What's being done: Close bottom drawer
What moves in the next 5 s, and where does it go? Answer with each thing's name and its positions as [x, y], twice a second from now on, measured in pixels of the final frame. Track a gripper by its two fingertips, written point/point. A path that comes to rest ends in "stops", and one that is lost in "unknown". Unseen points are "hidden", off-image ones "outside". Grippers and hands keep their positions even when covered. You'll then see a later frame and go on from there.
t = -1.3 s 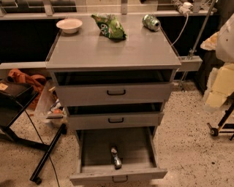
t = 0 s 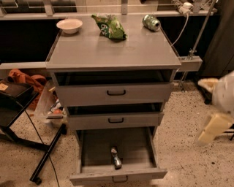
robot gripper: [198, 83]/[199, 143] [191, 98]/[190, 154] [183, 114]/[181, 166] [177, 126]/[174, 175] [173, 132]/[172, 177] [169, 140]/[170, 181] [165, 145]/[168, 184] [163, 148]/[166, 186] [159, 147]/[161, 183] [153, 146]/[155, 181] [149, 147]/[152, 178]

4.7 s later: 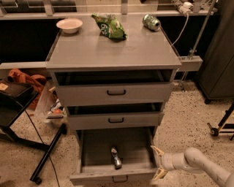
gray drawer with black handle: [118, 157] [118, 156] [117, 155] [117, 152] [116, 145] [116, 139] [116, 137] [116, 135] [116, 134] stops
crushed silver can: [116, 158] [116, 157] [116, 156] [116, 152] [115, 142] [115, 136] [115, 133] [114, 130] [114, 129] stops
robot gripper: [151, 146]/[153, 180] [149, 147]/[151, 177] [146, 148]/[148, 173] [144, 152]/[146, 167] [146, 150]/[146, 155] [148, 146]/[148, 147] [148, 146]/[148, 148] [147, 147]/[147, 149] [143, 146]/[143, 149] [144, 143]/[143, 152] [146, 139]/[143, 156]

